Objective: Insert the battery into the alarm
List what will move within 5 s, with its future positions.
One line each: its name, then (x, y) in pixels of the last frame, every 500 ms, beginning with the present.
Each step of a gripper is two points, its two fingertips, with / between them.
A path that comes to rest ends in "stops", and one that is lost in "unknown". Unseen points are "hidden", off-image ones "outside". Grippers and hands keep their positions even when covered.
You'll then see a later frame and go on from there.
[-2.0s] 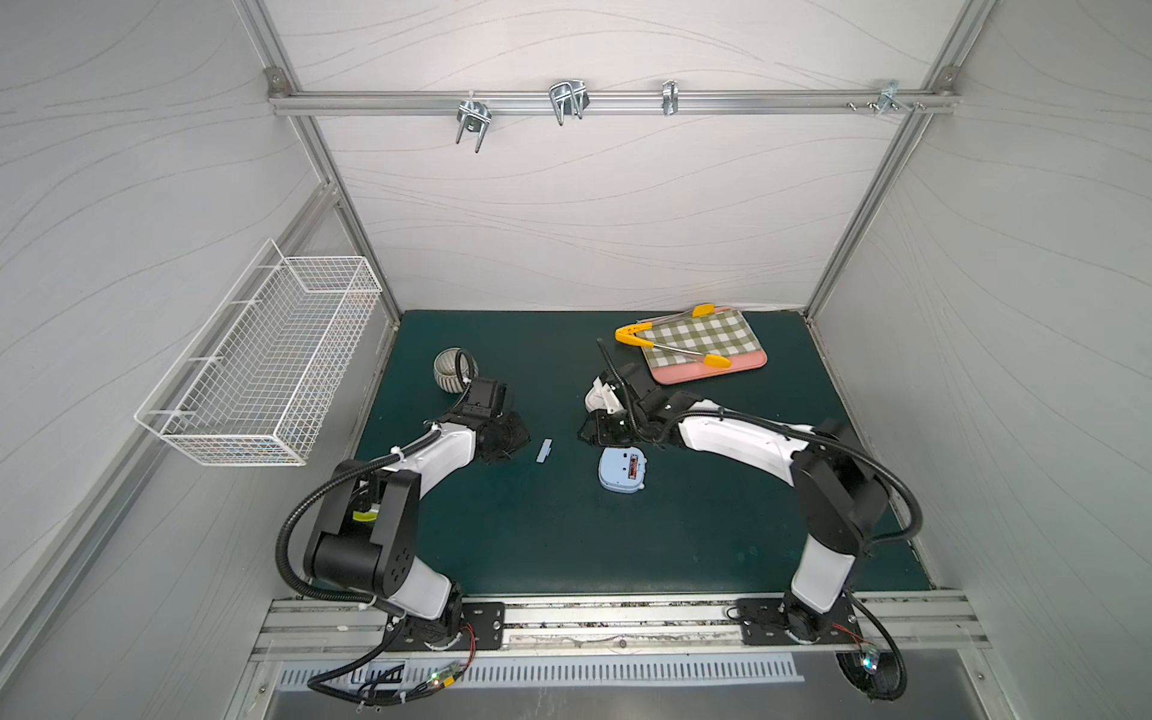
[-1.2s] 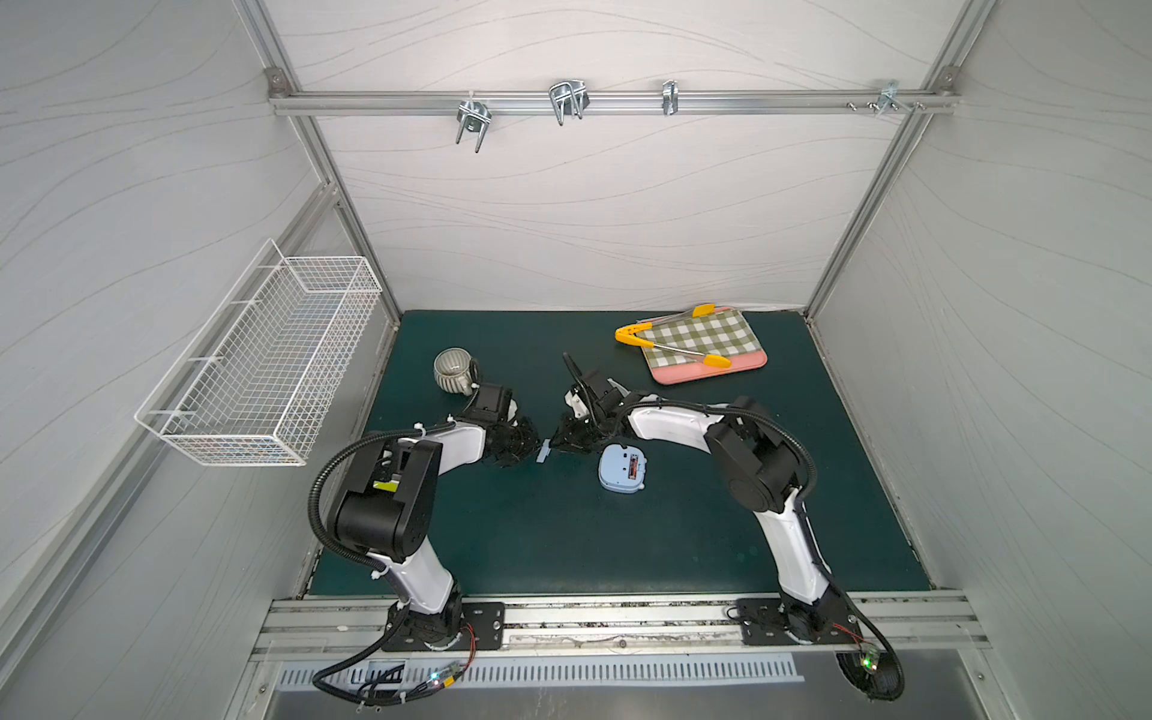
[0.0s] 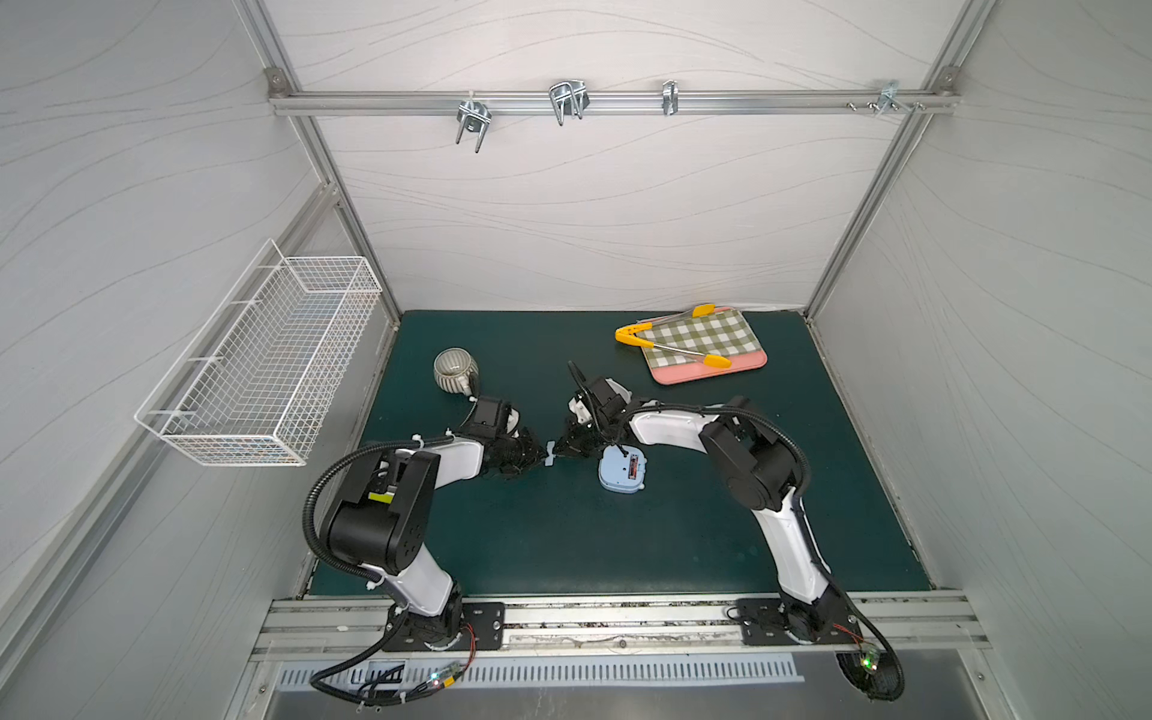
small light blue battery cover: (549, 454) (549, 454) (553, 450) (614, 447) (643, 457) (639, 464) stops
left gripper: (545, 452)/(538, 463) (545, 452)/(540, 463) (535, 445)/(527, 459) (586, 442)/(579, 456) (614, 448)/(608, 459) (616, 457)/(610, 464) stops
right gripper: (553, 448)/(554, 455) (553, 448)/(554, 455) (554, 446)/(556, 454) (617, 445)/(619, 451) (647, 454)/(648, 460) (645, 460)/(645, 468) (641, 462)/(641, 468) stops

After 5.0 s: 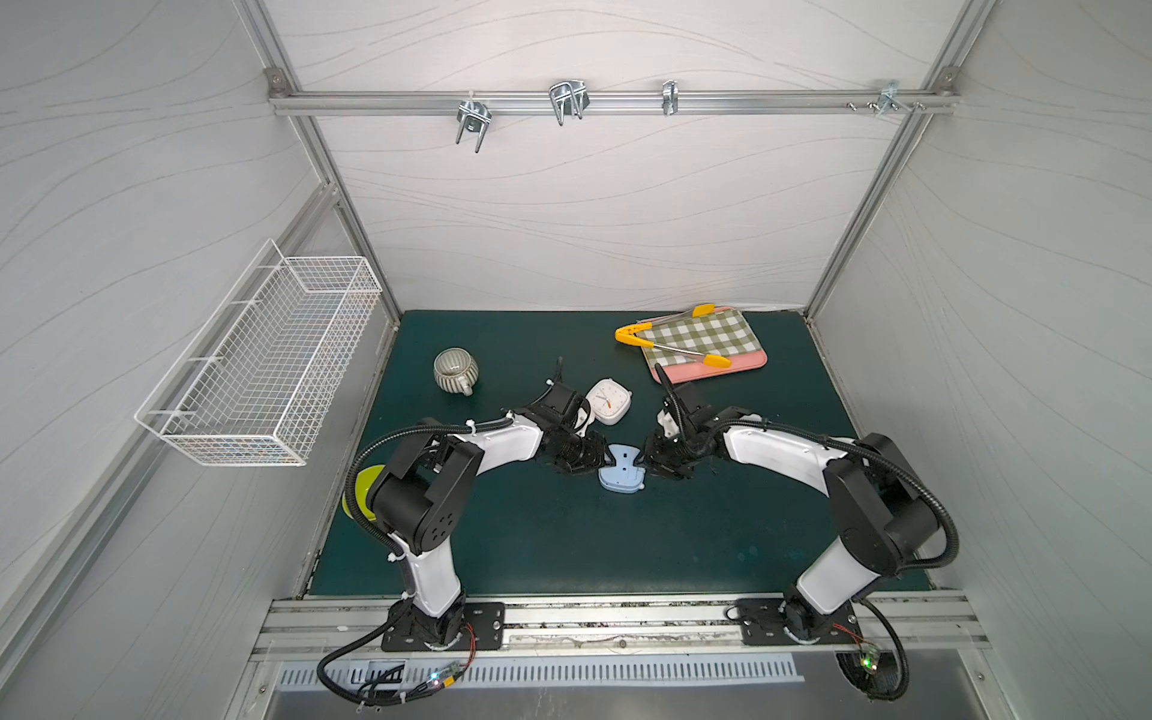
light blue alarm clock: (623, 468) (623, 468) (623, 468) (623, 468) (623, 468) (622, 469) (625, 469) (630, 457) (626, 446) stops
left gripper: (616, 457)/(610, 464) (616, 457)/(610, 464) (614, 457)/(608, 464) (575, 446)/(569, 458) (559, 441)/(552, 455) (558, 441)/(551, 455) (559, 444)/(555, 459) (588, 443)/(588, 462) (616, 432)/(616, 459) (620, 423)/(615, 455) (612, 430)/(613, 451)
right gripper: (635, 459)/(644, 473) (635, 461)/(644, 473) (635, 459)/(644, 473) (612, 458)/(644, 464) (601, 462)/(644, 467) (598, 465)/(643, 473) (604, 464)/(647, 473) (613, 446)/(652, 464) (614, 428)/(648, 454) stops

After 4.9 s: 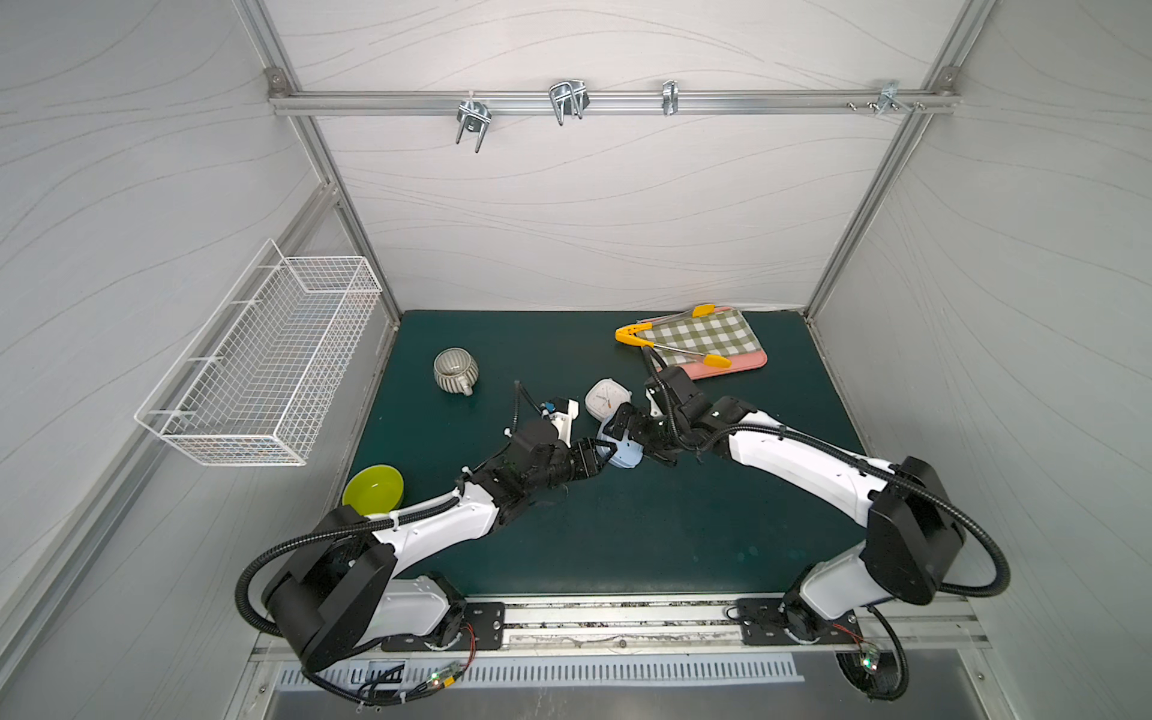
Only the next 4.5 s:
light blue alarm clock: (621, 445) (619, 423) (632, 422) (636, 421) (638, 421) (652, 427) (655, 433) (658, 441) stops
left gripper: (614, 432)/(614, 454) (607, 421)/(612, 439) (616, 421)/(638, 443) (618, 421)/(648, 446) (612, 410)/(651, 446) (586, 434)/(624, 469) (568, 448)/(612, 478) (548, 443)/(593, 462) (500, 418)/(535, 426) (466, 415)/(497, 420)
right gripper: (610, 428)/(644, 448) (641, 403)/(670, 432) (643, 406)/(661, 440) (644, 412)/(656, 441) (646, 415)/(657, 440) (653, 422)/(667, 441) (651, 427)/(673, 450) (654, 431)/(679, 462) (688, 413)/(699, 437) (723, 412)/(727, 433)

